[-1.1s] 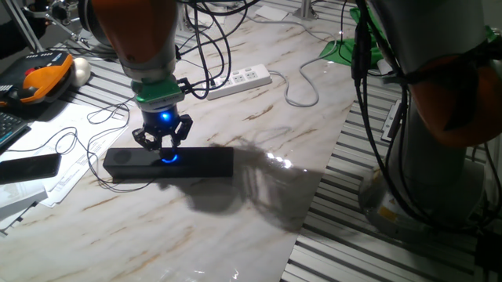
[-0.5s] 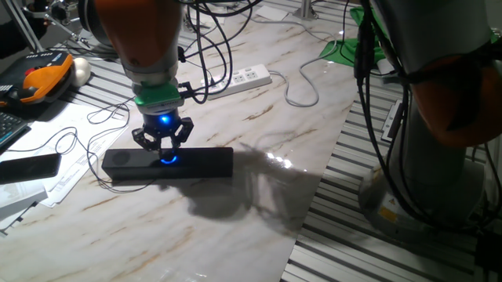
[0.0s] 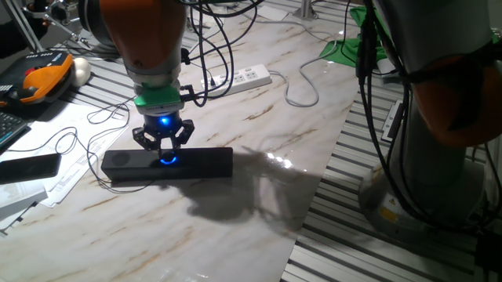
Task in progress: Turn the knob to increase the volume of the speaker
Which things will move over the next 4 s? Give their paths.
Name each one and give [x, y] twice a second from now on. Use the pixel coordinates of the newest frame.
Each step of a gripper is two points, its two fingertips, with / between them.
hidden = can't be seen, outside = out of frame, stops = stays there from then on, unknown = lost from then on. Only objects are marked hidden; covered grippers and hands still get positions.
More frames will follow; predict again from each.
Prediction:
gripper: [160, 157]/[172, 155] [160, 157]/[171, 156] [160, 157]/[171, 157] [159, 157]/[171, 157] [159, 156]/[171, 156] [154, 151]/[173, 149] [158, 145]/[169, 142] [164, 141]/[164, 141] [162, 133]/[162, 133]

